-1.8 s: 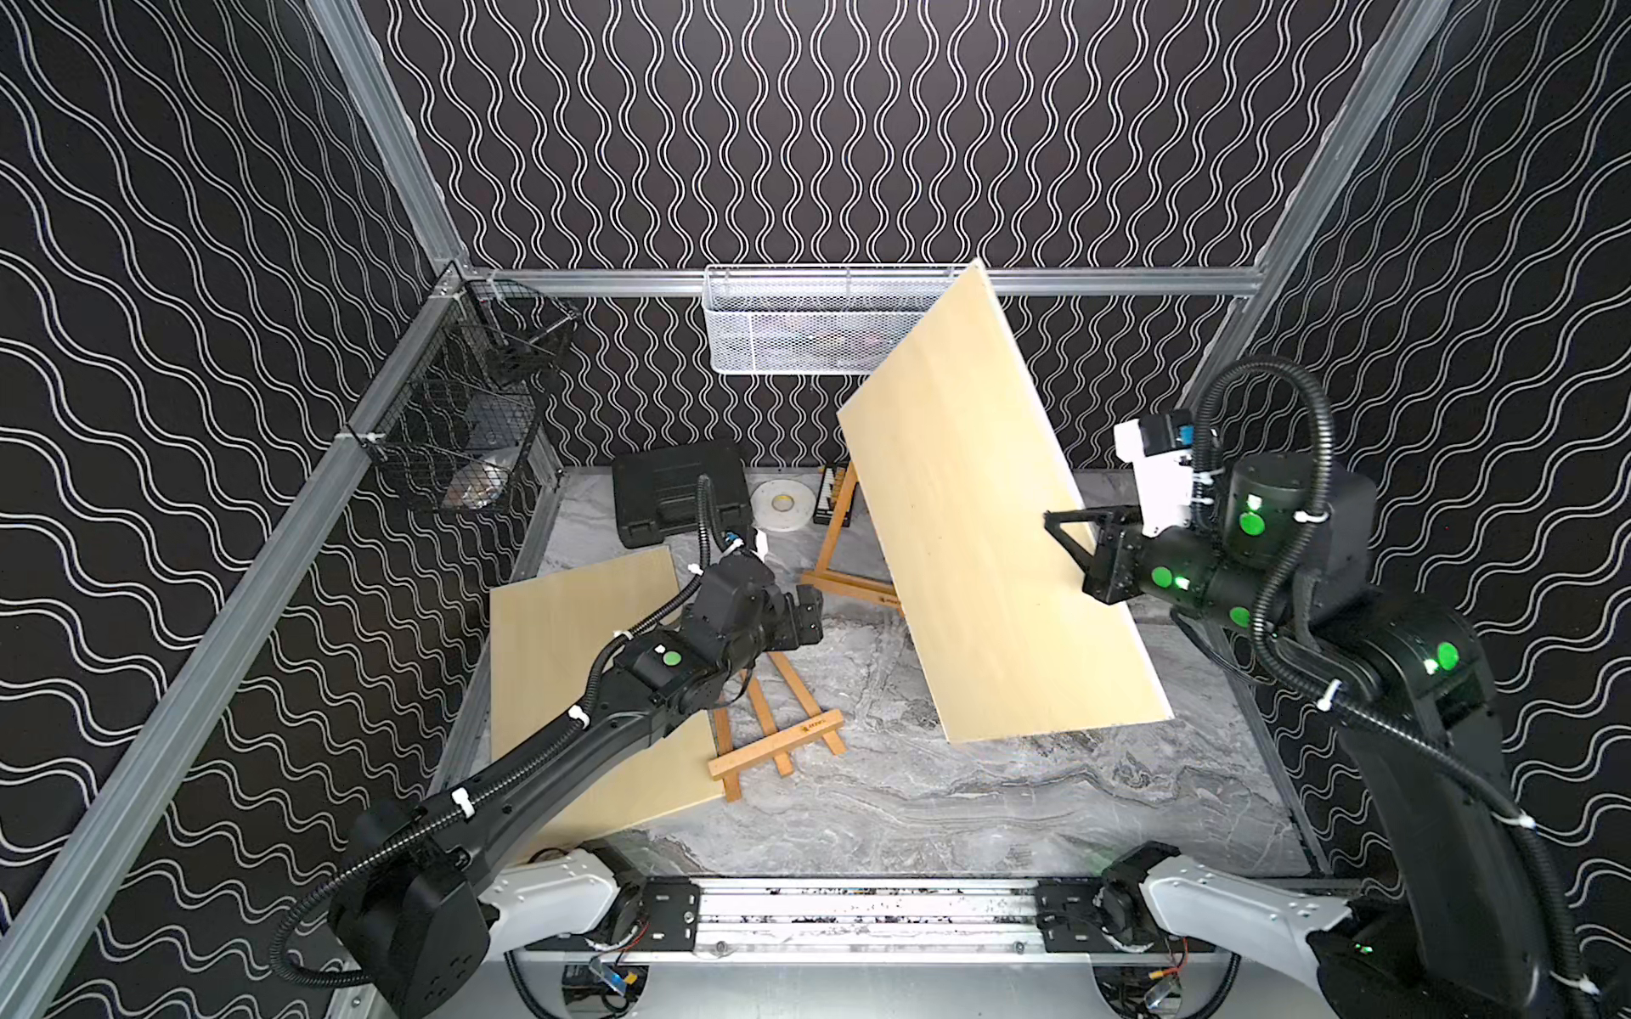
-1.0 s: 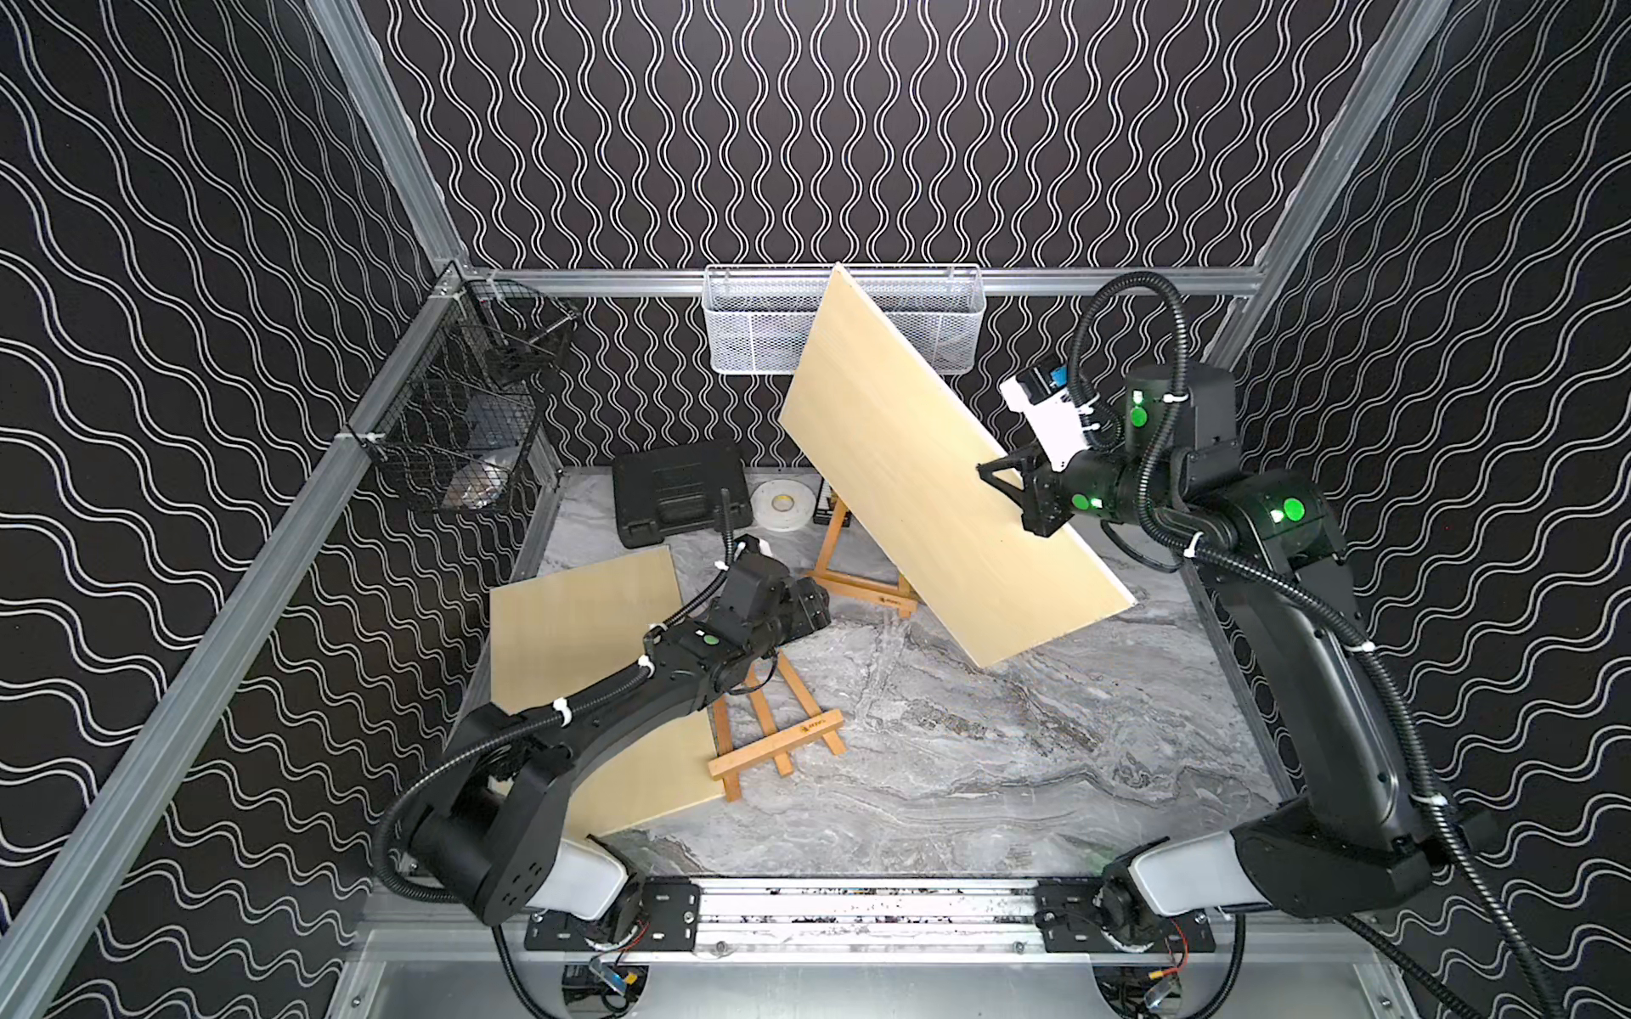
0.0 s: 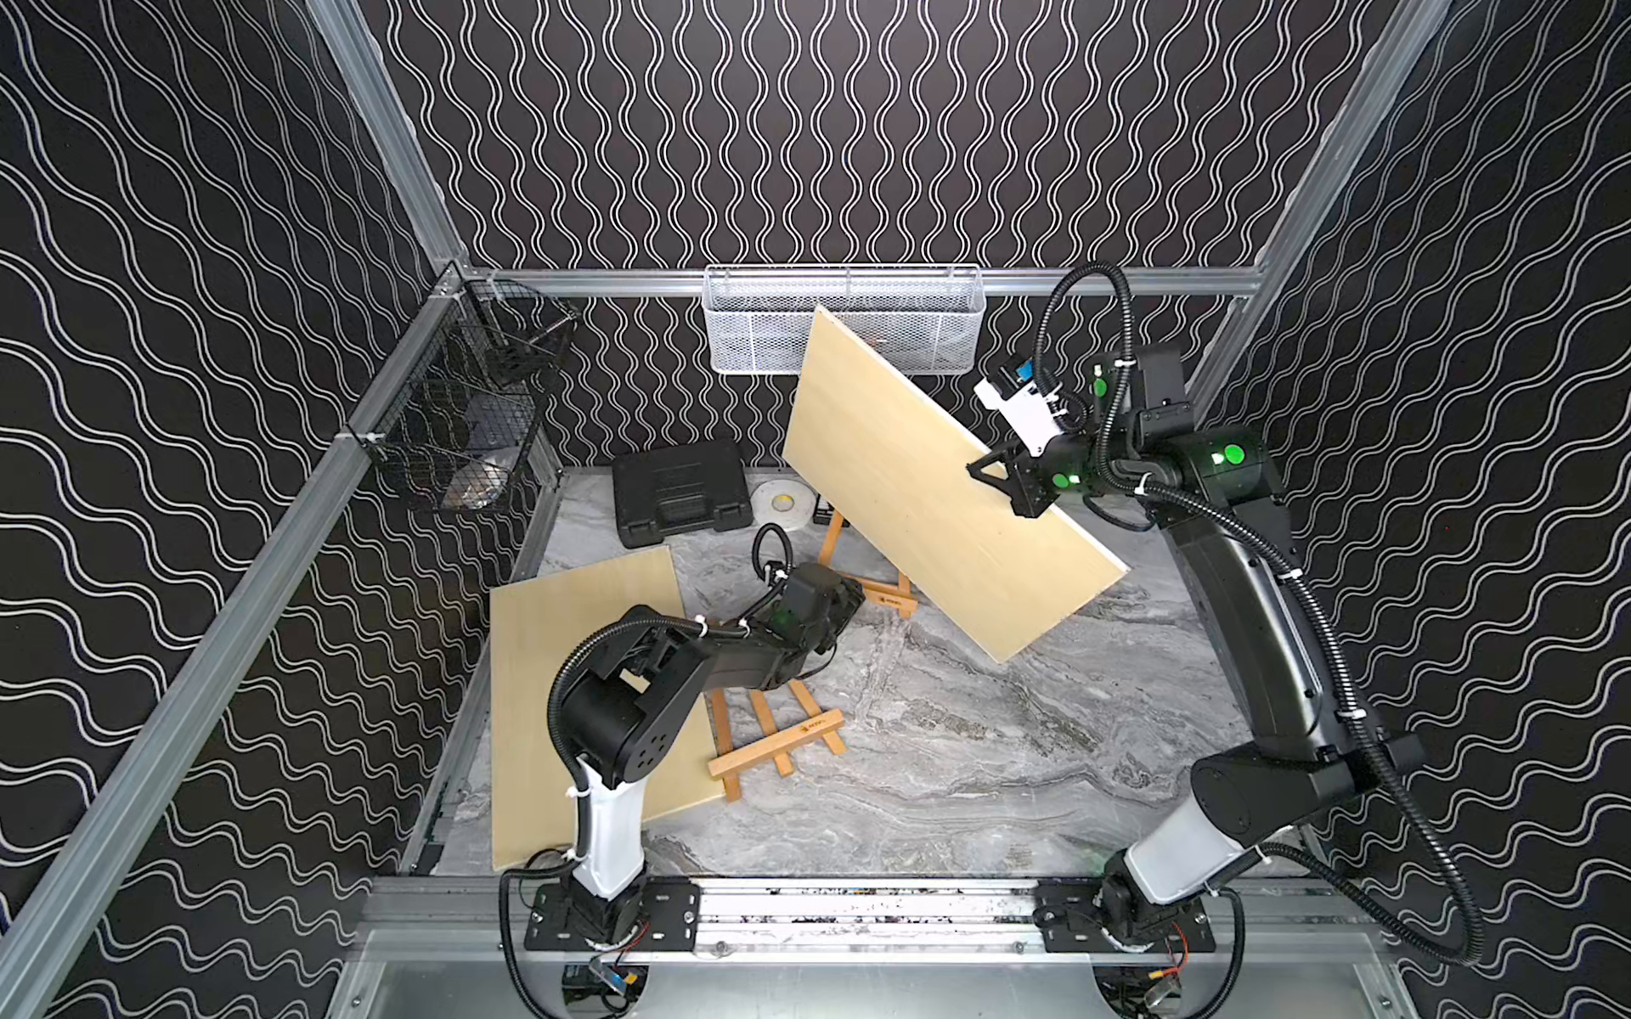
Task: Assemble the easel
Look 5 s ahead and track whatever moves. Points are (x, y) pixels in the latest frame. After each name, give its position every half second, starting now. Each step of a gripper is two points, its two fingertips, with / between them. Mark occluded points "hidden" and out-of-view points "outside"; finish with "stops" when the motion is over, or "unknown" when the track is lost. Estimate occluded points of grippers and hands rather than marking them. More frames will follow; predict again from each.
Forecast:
large light plywood board: (930, 494) (933, 502) (948, 504) (979, 504) (989, 520) (983, 536) (977, 546) (971, 546) (969, 542) (976, 540) (984, 538)
small wooden easel: (869, 543) (872, 543) (894, 548) (930, 566) stops
robot's left gripper: (839, 611)/(858, 583) (851, 604)/(863, 580) (874, 595)/(878, 584) (910, 604)/(916, 594) (903, 614)/(917, 601) (864, 610)/(884, 596) (847, 609)/(873, 597) (837, 615)/(865, 604) (829, 611)/(858, 600) stops
robot's right gripper: (975, 467)/(978, 464) (977, 472)/(980, 469) (987, 476)/(990, 473) (1011, 475)/(1015, 473) (1019, 484)/(1023, 483) (1010, 492)/(1014, 491) (996, 492)/(1000, 490) (986, 497)/(990, 495) (989, 491)/(998, 488) (994, 487)/(1021, 477) (1003, 476)/(1048, 460)

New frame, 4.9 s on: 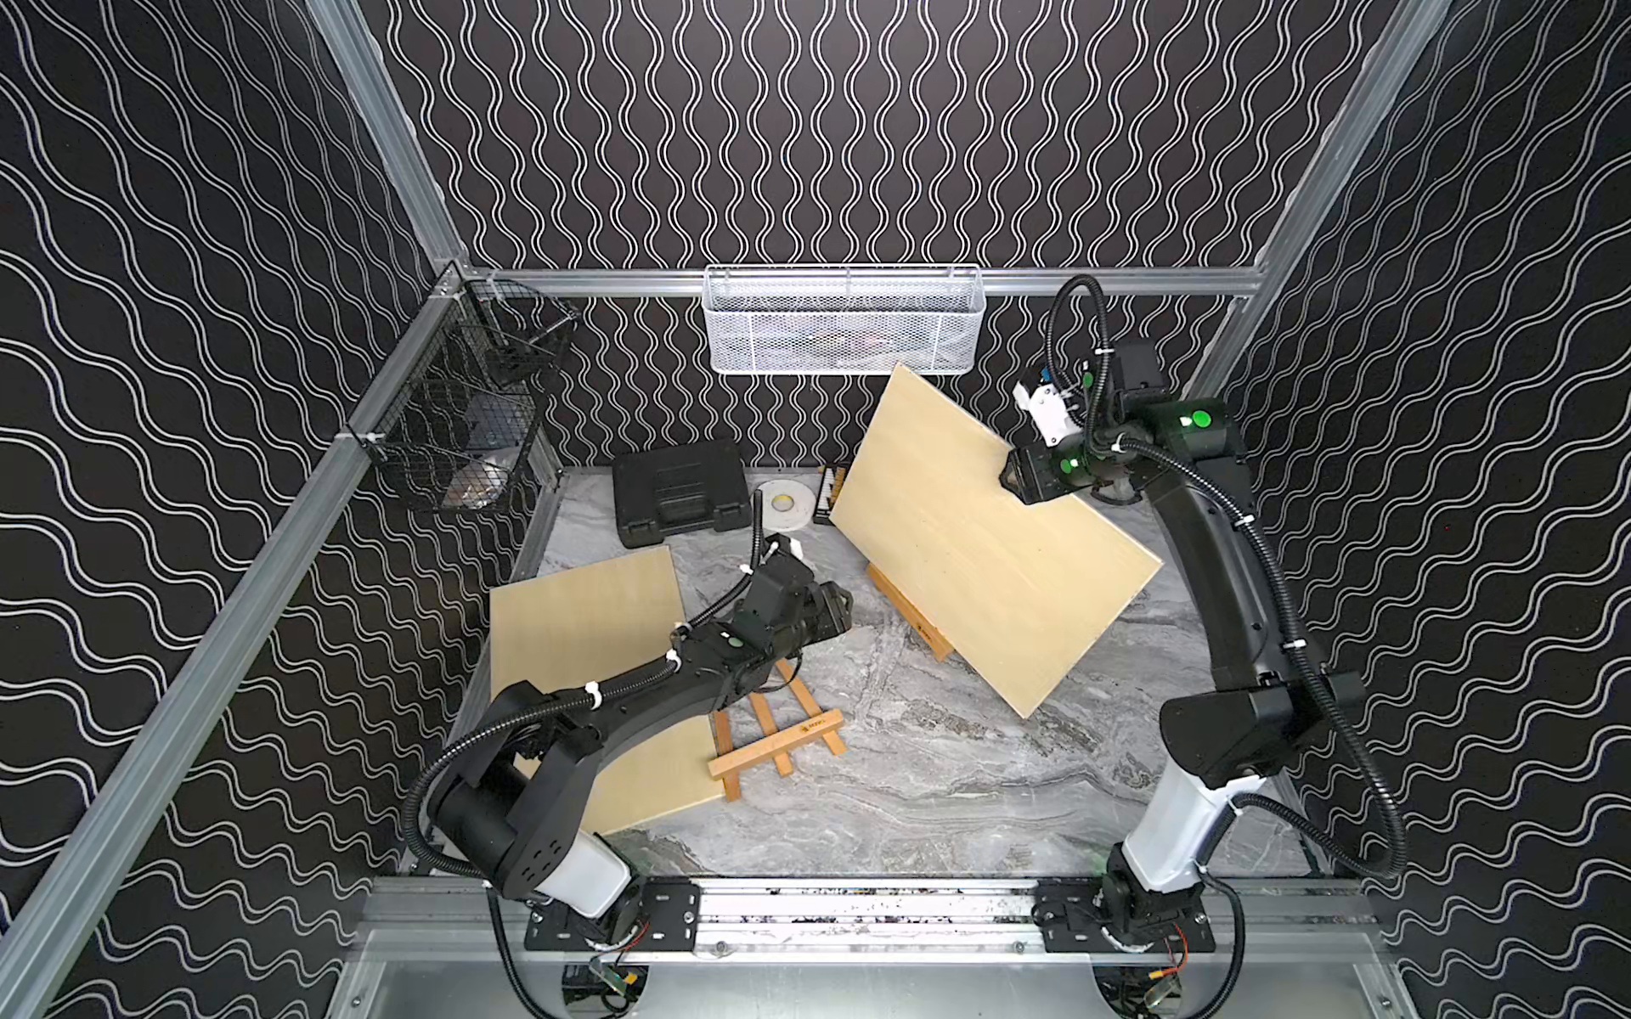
small wooden easel: (762, 713) (762, 713) (762, 713) (762, 713) (762, 713) (762, 713) (762, 713) (759, 709) (756, 703) (762, 686) (783, 654)
robot's left gripper: (819, 607)/(851, 597) (808, 605)/(845, 595) (790, 616)/(835, 609) (775, 630)/(826, 627) (760, 652)/(811, 651) (764, 666)/(808, 666) (769, 667)/(805, 664) (775, 672)/(799, 668) (787, 672)/(801, 669) (800, 670)/(812, 667) (815, 621)/(827, 618)
robot's right gripper: (1003, 481)/(1043, 467) (974, 469)/(1028, 452) (983, 508)/(1044, 506) (972, 519)/(1042, 518) (898, 607)/(960, 594) (884, 662)/(937, 649) (881, 680)/(929, 664) (879, 685)/(926, 665) (877, 684)/(926, 662) (879, 680)/(929, 658) (887, 648)/(937, 634)

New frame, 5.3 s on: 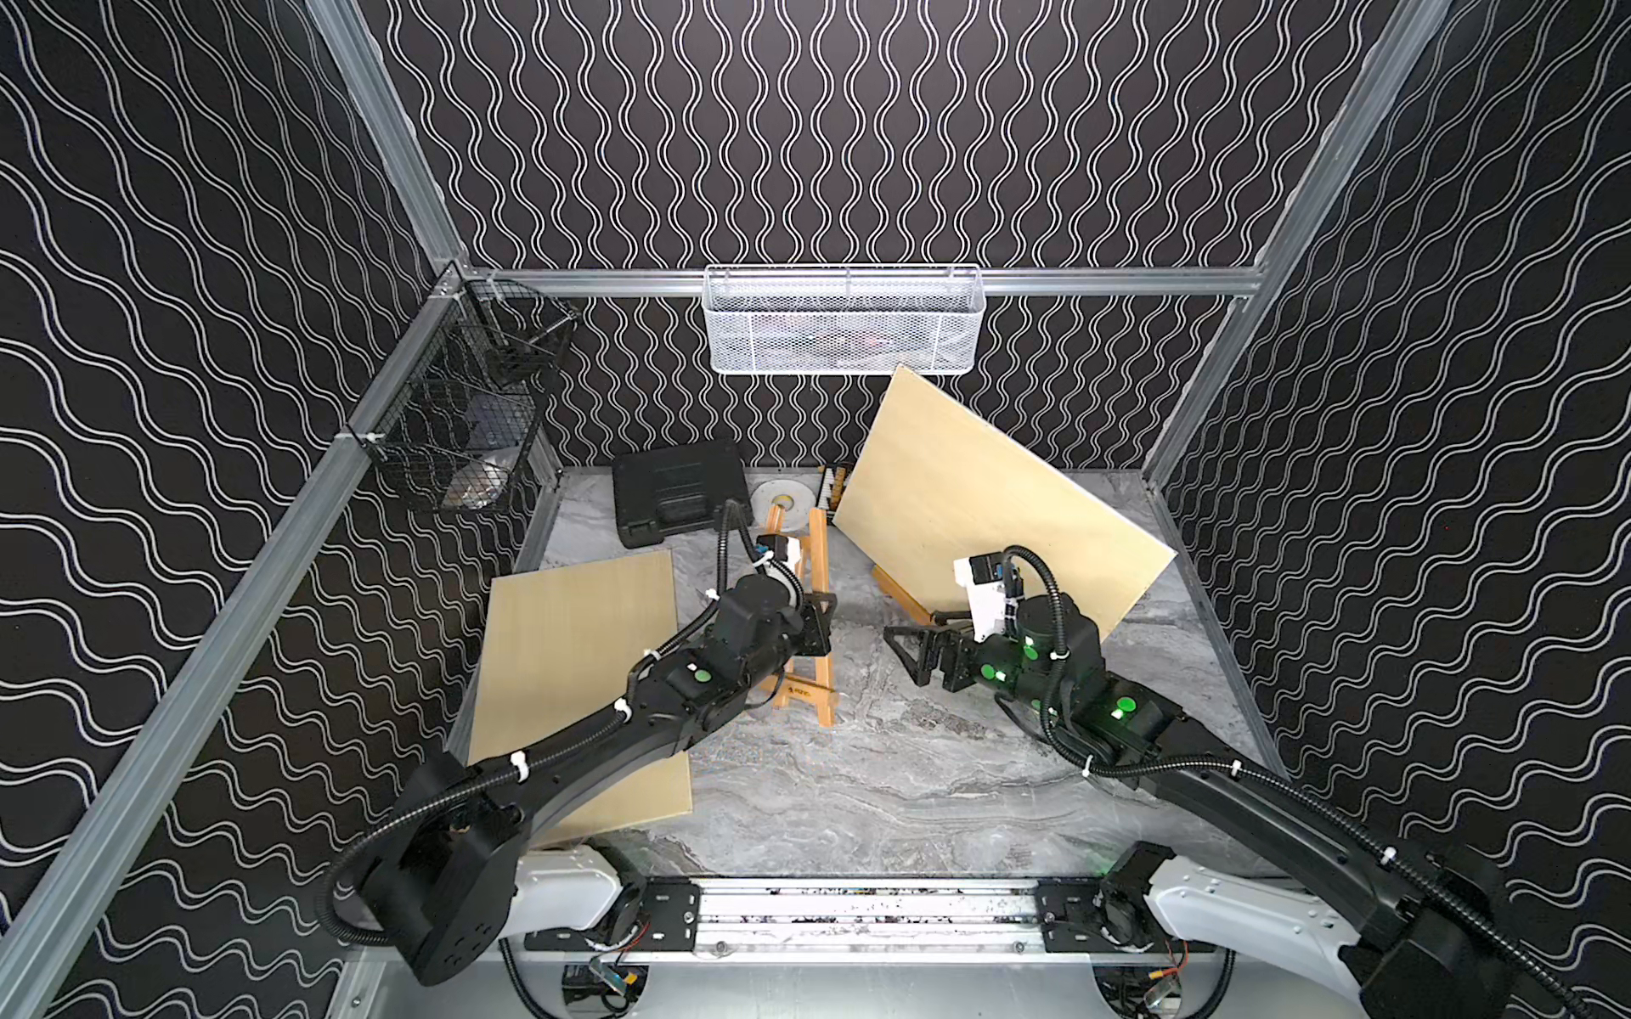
small wooden easel: (800, 627) (808, 606) stops
robot's left gripper: (824, 599)/(836, 599) (835, 592)/(846, 596) (848, 600)/(857, 604) (862, 594)/(871, 600) (859, 596)/(868, 602) (856, 614)/(865, 622) (850, 617)/(860, 626) (859, 621)/(869, 629) (870, 612)/(881, 621) stops
robot's right gripper: (887, 632)/(935, 619) (880, 625)/(930, 609) (856, 634)/(897, 612) (836, 634)/(871, 611) (843, 620)/(883, 602) (882, 597)/(937, 585) (889, 592)/(944, 576) (891, 553)/(944, 559) (882, 529)/(918, 538) (862, 535)/(884, 539) (858, 539)/(868, 538)

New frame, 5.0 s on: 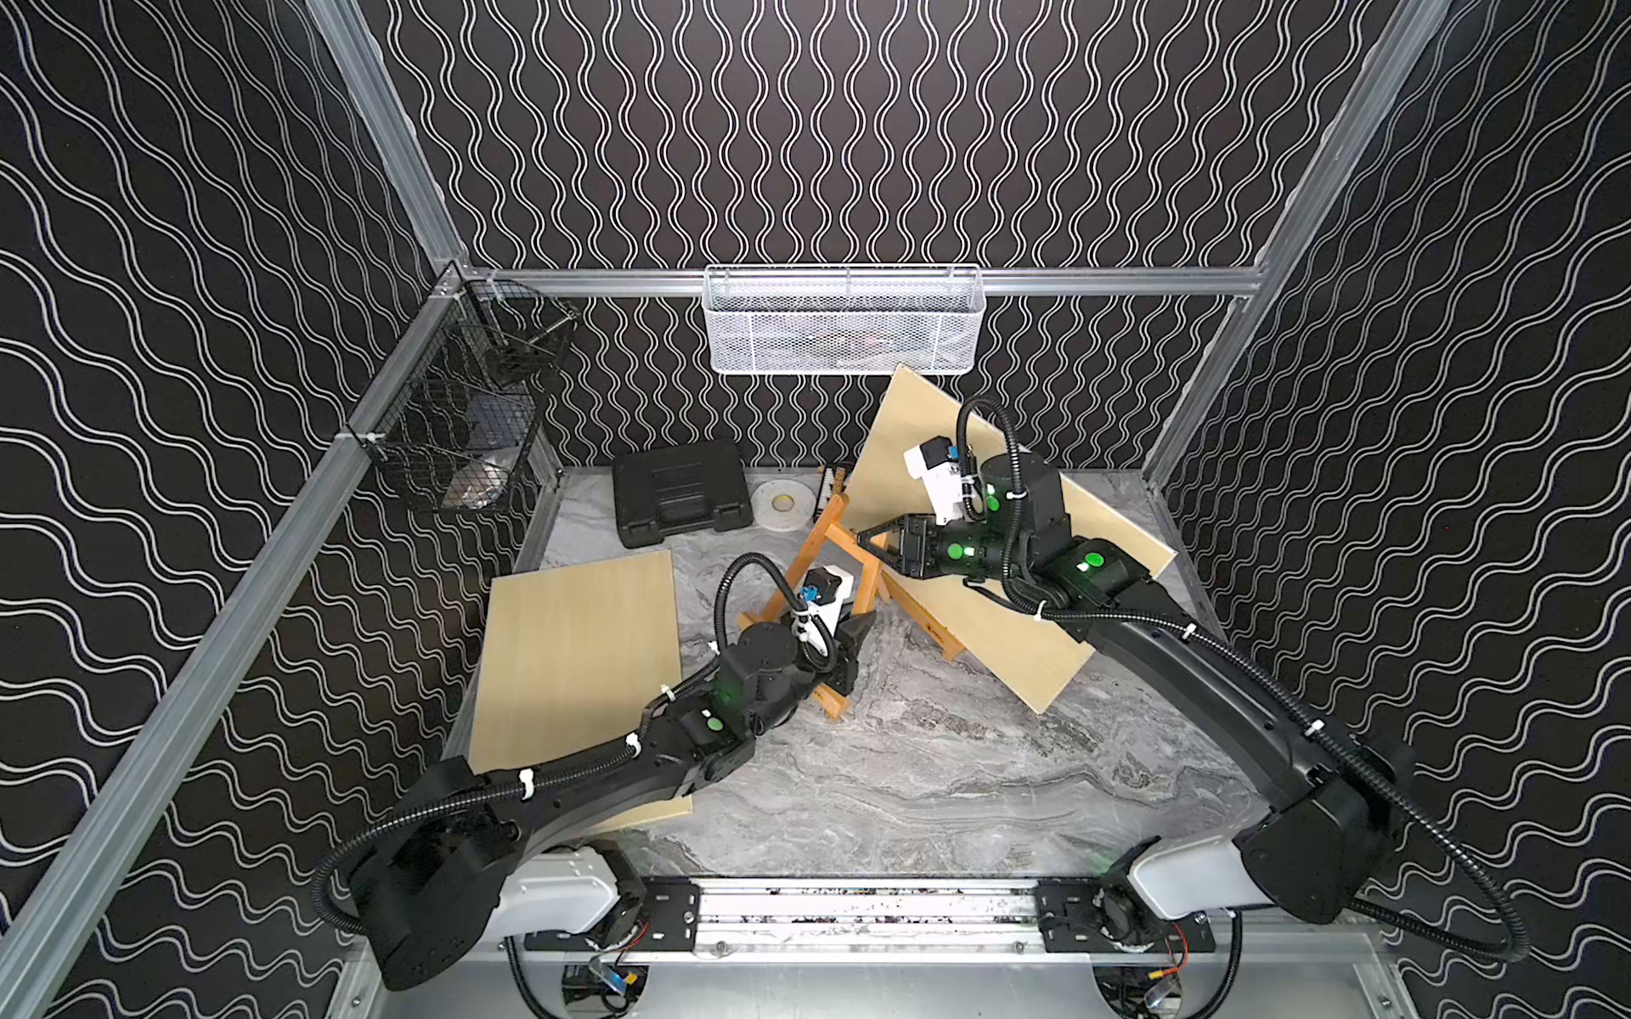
small wooden easel: (821, 606) (808, 596) (795, 585) (799, 583) (806, 582) stops
robot's left gripper: (863, 607)/(874, 614) (851, 607)/(864, 613) (814, 608)/(857, 628) (775, 621)/(837, 639) (757, 623)/(820, 633) (735, 627)/(797, 630) (735, 630)/(796, 632) (721, 622)/(785, 620) (668, 612)/(730, 594) (612, 655)/(663, 616) (598, 662)/(647, 618)
robot's right gripper: (858, 539)/(869, 538) (852, 536)/(857, 534) (835, 521)/(840, 519) (836, 506)/(840, 504) (835, 510)/(839, 507) (843, 513)/(847, 510) (846, 522)/(856, 513) (842, 516)/(876, 492) (801, 604)/(844, 573) (721, 742)/(759, 693) (680, 796)/(709, 734)

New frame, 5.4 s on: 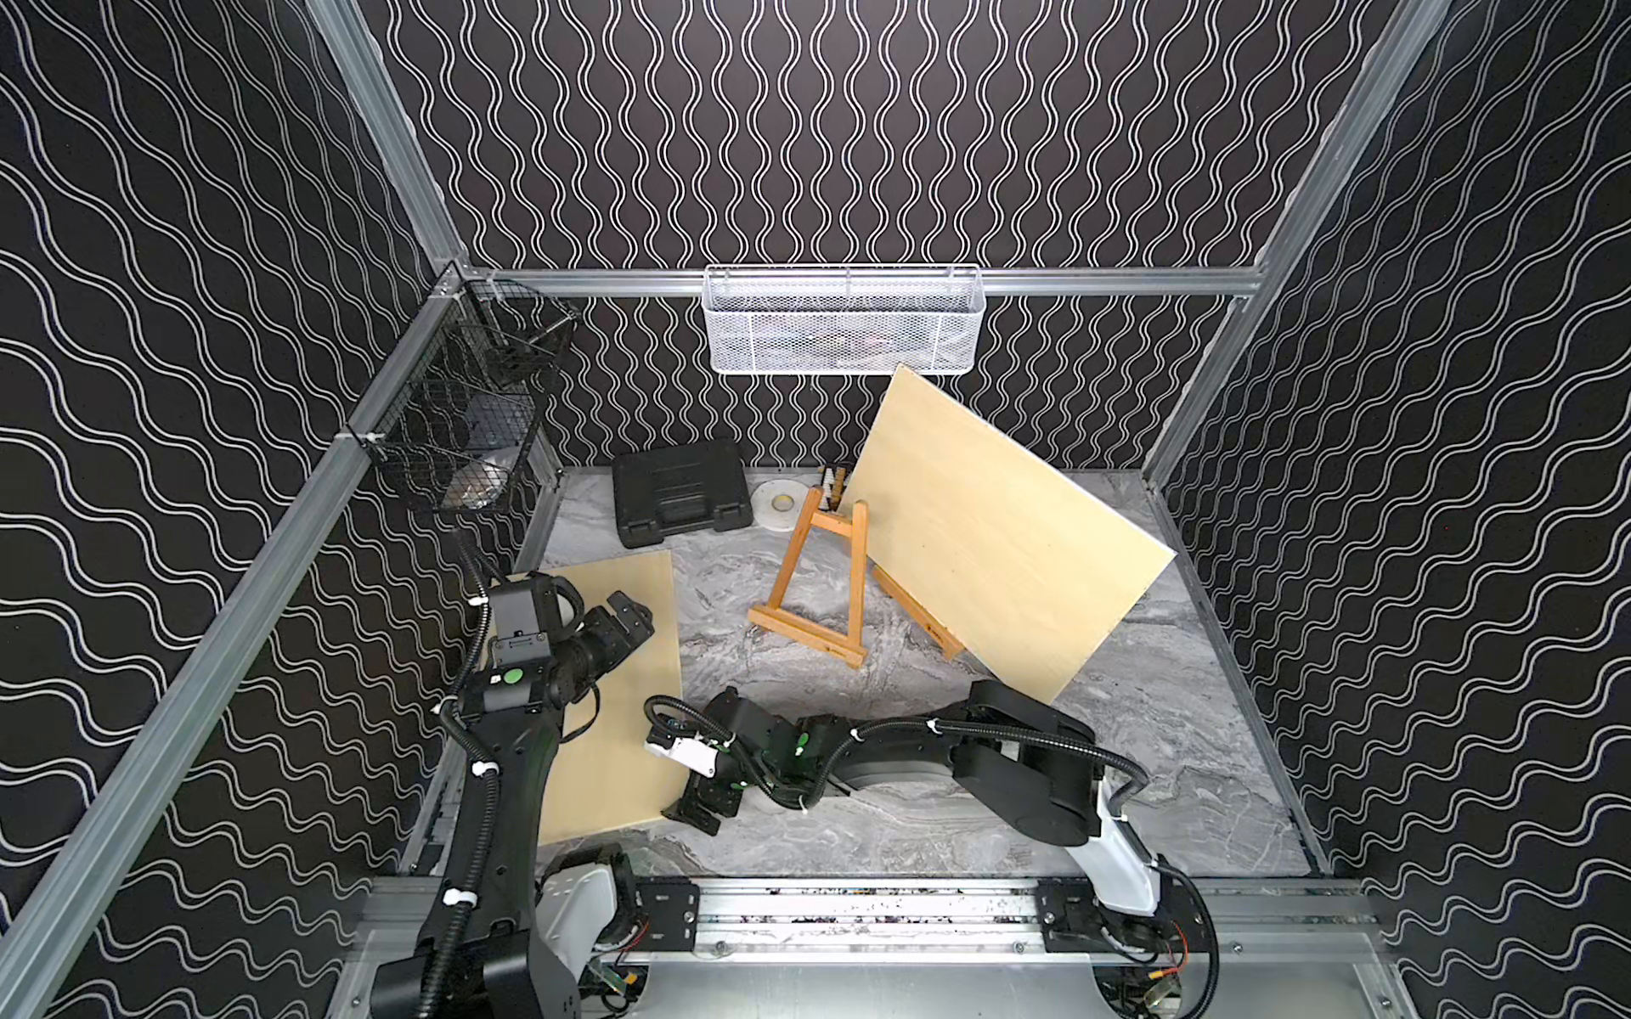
tan plywood board: (579, 693) (579, 693) (580, 689) (595, 678) (599, 675) (599, 675) (599, 675) (599, 675) (599, 675) (609, 673) (638, 668)
robot's left gripper: (601, 656)/(649, 612) (597, 650)/(645, 607) (580, 651)/(632, 607) (579, 657)/(631, 613) (579, 658)/(631, 614) (531, 663)/(585, 617) (488, 693)/(534, 637) (494, 735)/(527, 674) (498, 737)/(528, 676) (512, 738)/(541, 677) (554, 729)/(583, 671)
robot's right gripper: (667, 812)/(691, 745) (656, 818)/(674, 748) (662, 816)/(677, 748) (710, 773)/(725, 717) (715, 755)/(740, 692) (706, 738)/(749, 687) (716, 720)/(766, 688) (703, 714)/(755, 695) (698, 702)/(751, 692) (695, 691)/(747, 683) (712, 701)/(766, 693)

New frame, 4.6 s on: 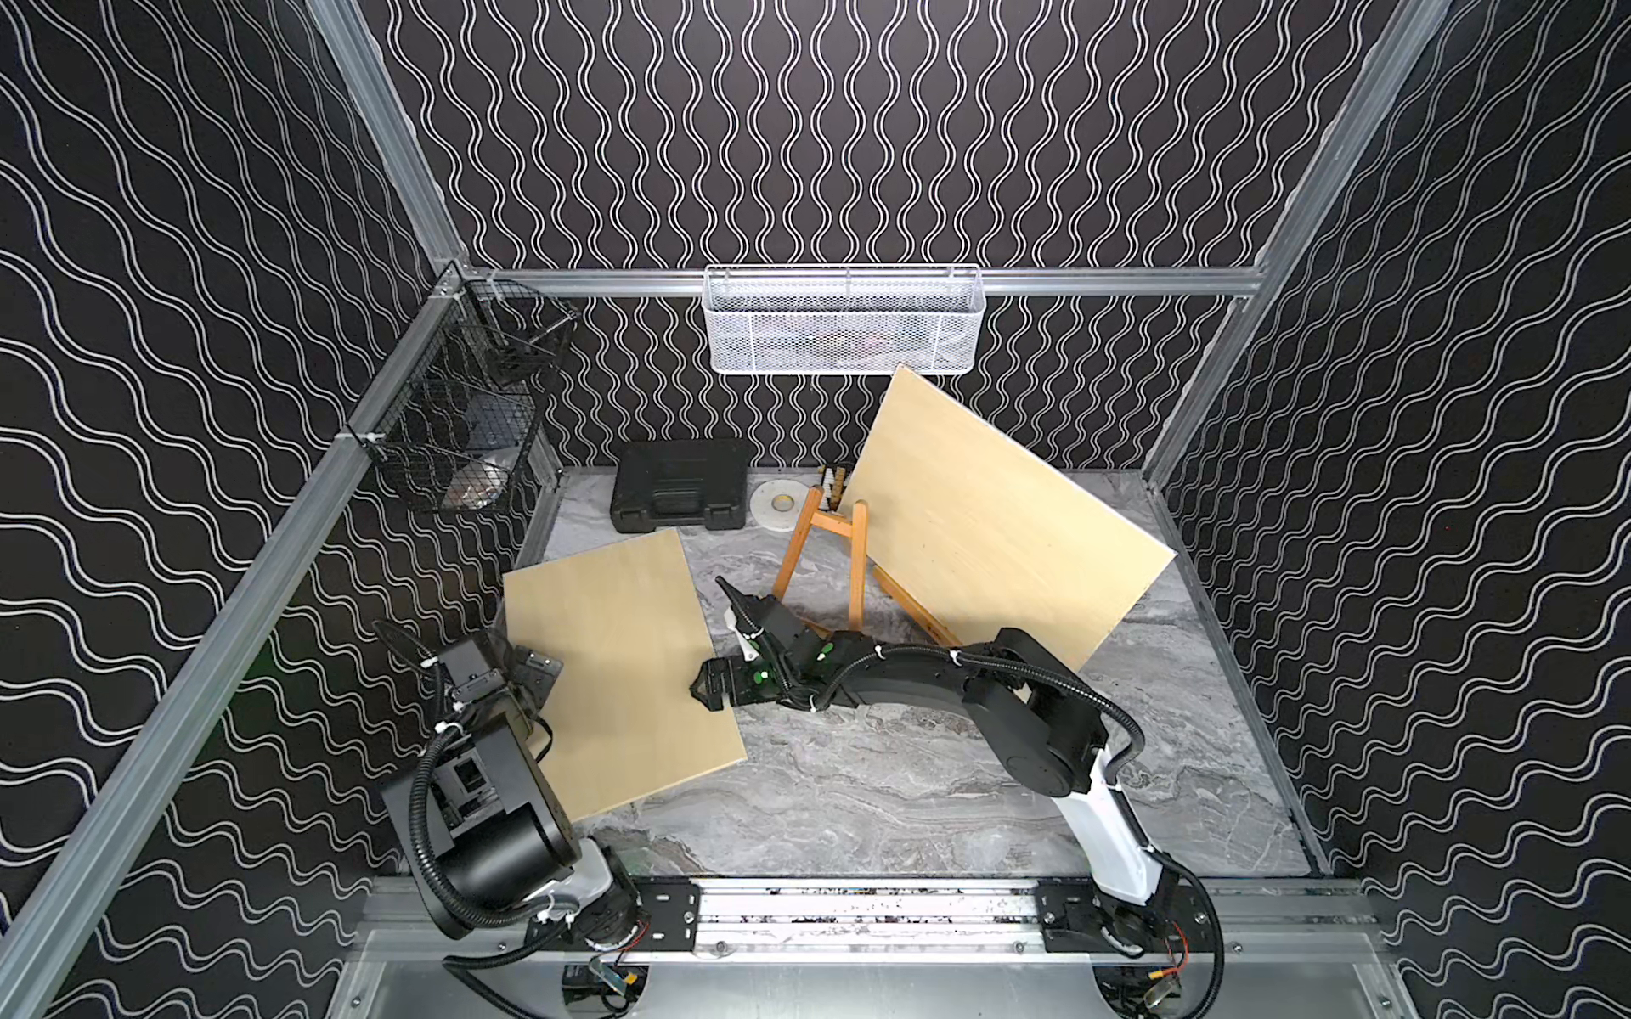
tan plywood board: (612, 673) (645, 667) (660, 662) (659, 662) (656, 662) (665, 660) (683, 660) stops
black plastic tool case: (680, 484) (680, 484) (680, 484) (680, 484) (681, 484) (688, 484) (696, 481) (700, 482) (717, 485) stops
white tape roll: (782, 504) (782, 504) (782, 504) (782, 504) (782, 504) (784, 505) (793, 507) (797, 507) (814, 509) stops
robot's left gripper: (519, 732)/(549, 672) (557, 730)/(587, 672) (578, 724)/(623, 675) (564, 751)/(605, 697) (573, 723)/(614, 673) (585, 715)/(629, 668) (609, 741)/(649, 689) (607, 743)/(646, 690) (596, 728)/(633, 677) stops
robot's right gripper: (695, 691)/(748, 684) (717, 699)/(771, 692) (730, 686)/(785, 681) (732, 681)/(786, 681) (720, 673)/(774, 674) (730, 666)/(782, 669) (746, 664)/(799, 666) (742, 664)/(796, 665) (737, 685)/(792, 688) stops

